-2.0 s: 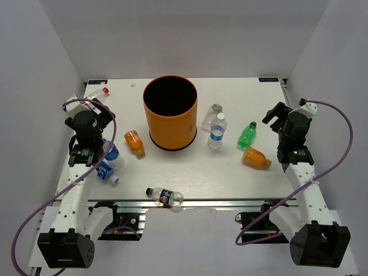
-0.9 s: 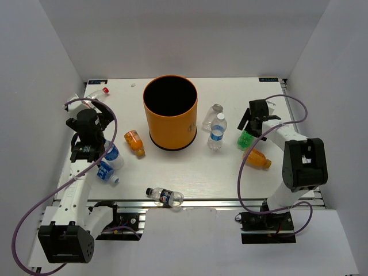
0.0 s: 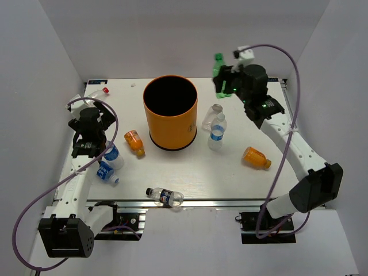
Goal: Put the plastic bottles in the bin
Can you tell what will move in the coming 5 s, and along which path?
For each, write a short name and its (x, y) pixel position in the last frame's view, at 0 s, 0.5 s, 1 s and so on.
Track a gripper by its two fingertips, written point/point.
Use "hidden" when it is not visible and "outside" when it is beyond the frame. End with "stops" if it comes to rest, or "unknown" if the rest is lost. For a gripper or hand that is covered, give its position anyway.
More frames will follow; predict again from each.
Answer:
green bottle: (220, 76) (166, 90) (172, 117) (172, 119) (173, 119) (173, 119) (173, 119) (173, 119) hidden hidden hidden
blue-label water bottle with white cap: (217, 132) (217, 132) (217, 132) (217, 132) (217, 132) (221, 124) (209, 63) (180, 103) (167, 114) stops
robot's left gripper: (90, 125)/(107, 112) (94, 124)/(110, 112) (98, 123)/(114, 112) (111, 119)/(128, 112) (113, 120)/(129, 113) (111, 120)/(127, 113) (110, 122)/(126, 113) (107, 122)/(123, 112) (108, 112)/(124, 102) (100, 117)/(116, 104) (94, 140)/(112, 127)
robot's right gripper: (214, 79)/(227, 76) (160, 94)/(171, 83) (177, 98)/(192, 85) (212, 121)/(229, 111) (211, 121)/(227, 114) (217, 116)/(226, 112) (208, 51)/(219, 42) (173, 89)/(186, 76) (202, 86)/(220, 75) (225, 110)/(243, 107) (232, 115)/(250, 114)

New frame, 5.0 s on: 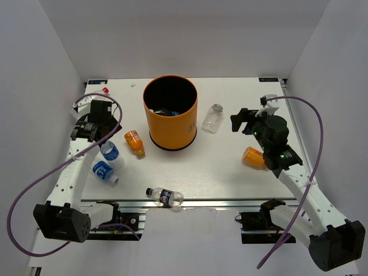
clear unlabelled bottle: (212, 118) (212, 118) (212, 118) (212, 118) (212, 118) (212, 118) (212, 118) (212, 118) (220, 114) (228, 96) (224, 83)
blue-label bottle with blue cap: (112, 154) (112, 154) (113, 155) (104, 114) (159, 85) (165, 103) (174, 108) stops
robot's left gripper: (95, 142)/(113, 129) (99, 152)/(116, 141) (102, 152)/(114, 145) (93, 124)/(104, 113) (140, 83)/(151, 78) (146, 95)/(163, 90) (124, 85)/(144, 77) (111, 139)/(125, 126) (111, 139)/(124, 126) (110, 140)/(124, 126) (114, 138)/(128, 126)
robot's right gripper: (232, 115)/(250, 115) (232, 117)/(250, 117) (234, 117)/(252, 117) (236, 117)/(254, 117) (238, 117)/(256, 118) (237, 120)/(256, 120) (233, 115)/(251, 117) (217, 109)/(233, 113) (213, 114)/(227, 119) (219, 111)/(233, 115) (222, 67)/(239, 66)

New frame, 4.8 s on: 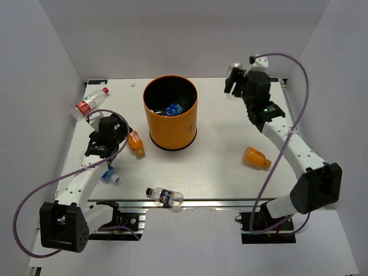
clear unlabelled bottle: (235, 81) (200, 88) (173, 94) (169, 97) stops
slim orange juice bottle: (135, 143) (135, 143) (134, 142) (132, 138) (125, 97) (168, 89) (176, 93) (178, 95) stops
wide orange juice bottle: (256, 158) (256, 158) (256, 158) (256, 158) (256, 158) (256, 158) (256, 158) (255, 158) (250, 131) (207, 88) (177, 86)
robot's left gripper: (112, 139)/(126, 126) (116, 138)/(131, 127) (124, 146)/(138, 135) (129, 145)/(139, 137) (119, 97)/(130, 89) (164, 84)/(177, 85) (155, 62)/(173, 62) (112, 88)/(128, 80) (101, 106)/(116, 94) (93, 140)/(104, 124) (85, 157)/(94, 138)
robot's right gripper: (227, 80)/(243, 82) (174, 81)/(186, 71) (179, 88)/(192, 77) (229, 111)/(244, 111) (235, 120)/(252, 120) (245, 138)/(264, 133) (248, 155)/(266, 148) (248, 165)/(264, 156) (245, 148)/(256, 141) (203, 84)/(214, 70) (159, 95)/(170, 80)

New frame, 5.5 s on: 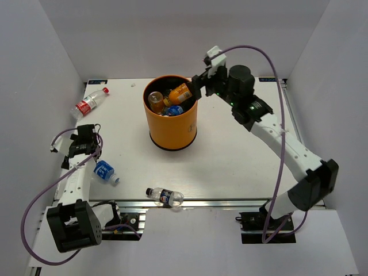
bottle with wide blue label and white cap: (102, 169) (103, 169) (105, 129) (140, 105) (165, 92) (154, 99) stops
Pepsi bottle with black cap: (165, 197) (165, 197) (165, 197) (165, 197) (165, 197) (165, 197) (168, 191) (165, 176) (166, 107) (175, 99) (179, 104)
robot's left gripper: (80, 167)/(86, 149) (90, 172)/(97, 155) (95, 136)/(101, 125) (145, 58)/(155, 55) (156, 77)/(174, 73) (122, 76)/(142, 68) (92, 128)/(105, 114) (89, 128)/(102, 114) (83, 112)/(101, 103) (84, 102)/(102, 99) (80, 101)/(97, 100)
robot's right gripper: (188, 83)/(205, 70) (208, 102)/(227, 92) (226, 117)/(246, 112) (209, 142)/(222, 128) (191, 176)/(194, 156) (169, 193)/(166, 173) (166, 203)/(162, 185) (161, 188)/(160, 174) (162, 97)/(170, 82) (157, 109)/(164, 90) (184, 99)/(194, 79)

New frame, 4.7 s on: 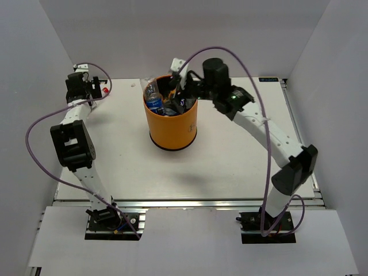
red-label bottle with red cap: (89, 103) (89, 102) (91, 95) (96, 81) (129, 68) (171, 55) (179, 62) (180, 70) (183, 78) stops
robot's left gripper: (78, 95)/(96, 93) (80, 100)/(97, 99) (81, 104)/(97, 103) (94, 96)/(103, 94) (137, 40)/(148, 47) (171, 59)/(179, 63) (174, 63)/(182, 69) (174, 75)/(182, 81) (172, 76)/(185, 87) stops
robot's right gripper: (163, 104)/(169, 84) (187, 104)/(197, 84) (192, 102)/(204, 84) (204, 107)/(218, 91) (222, 112)/(240, 102) (226, 110)/(244, 100) (223, 111)/(241, 101) (223, 111)/(241, 101) (221, 112)/(238, 102) (216, 110)/(232, 100) (210, 105)/(224, 94)

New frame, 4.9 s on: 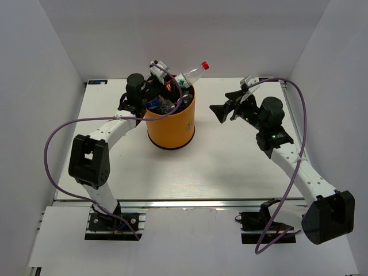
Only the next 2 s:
robot's left gripper: (172, 76)/(185, 88) (173, 76)/(185, 88) (168, 69)/(183, 80) (132, 53)/(153, 57) (92, 97)/(109, 84)
robot's right gripper: (211, 105)/(225, 94) (209, 106)/(223, 95) (210, 104)/(224, 93) (203, 82)/(216, 73) (212, 92)/(227, 86)

